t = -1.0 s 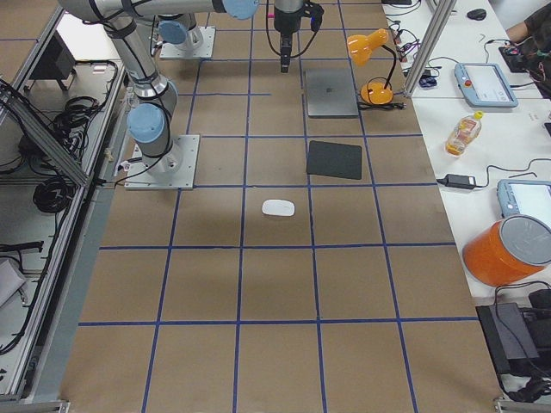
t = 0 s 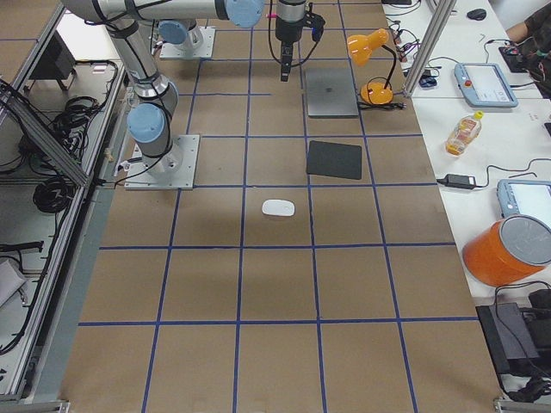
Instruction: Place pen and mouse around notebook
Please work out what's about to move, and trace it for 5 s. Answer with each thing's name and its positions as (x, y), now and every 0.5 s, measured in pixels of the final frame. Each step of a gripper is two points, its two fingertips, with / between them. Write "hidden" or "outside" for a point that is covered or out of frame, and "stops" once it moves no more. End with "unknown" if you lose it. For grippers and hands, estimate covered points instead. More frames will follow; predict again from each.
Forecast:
white computer mouse: (278, 207) (278, 207) (278, 207) (278, 207) (278, 207) (278, 207) (278, 207) (278, 207) (278, 207) (278, 207) (288, 201)
right gripper: (284, 81)/(284, 76) (282, 116)/(283, 111) (281, 152)/(282, 146) (283, 182)/(284, 176) (286, 202)/(287, 195) (288, 210)/(288, 202) (286, 216)/(286, 206) (284, 218)/(284, 208) (282, 218)/(283, 208) (280, 218)/(281, 207) (290, 211)/(291, 201)

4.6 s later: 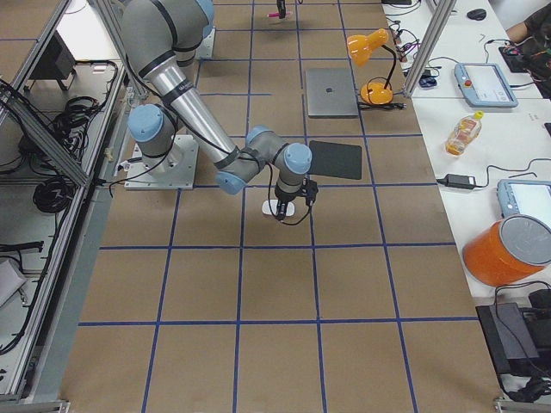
white computer mouse: (278, 207) (291, 199) (304, 190) (319, 180) (340, 165) (342, 161) (342, 158) stops
pink pen: (280, 14) (281, 27) (283, 41) (285, 56) (288, 74) hidden hidden hidden (282, 92) stops
right gripper: (280, 218)/(281, 207) (293, 209)/(294, 198) (306, 199)/(307, 190) (322, 188)/(322, 179) (344, 173)/(343, 164) (346, 168)/(345, 159) (346, 164)/(346, 155) (345, 155)/(344, 146) (334, 125)/(334, 119) (311, 101)/(311, 95) (300, 89)/(300, 83)
left gripper: (282, 17)/(281, 13) (282, 29)/(284, 27) (282, 40)/(287, 41) (283, 53)/(290, 55) (286, 71)/(293, 72) (284, 77)/(293, 78) (282, 83)/(292, 84) (280, 82)/(292, 83) (282, 59)/(294, 61) outside outside

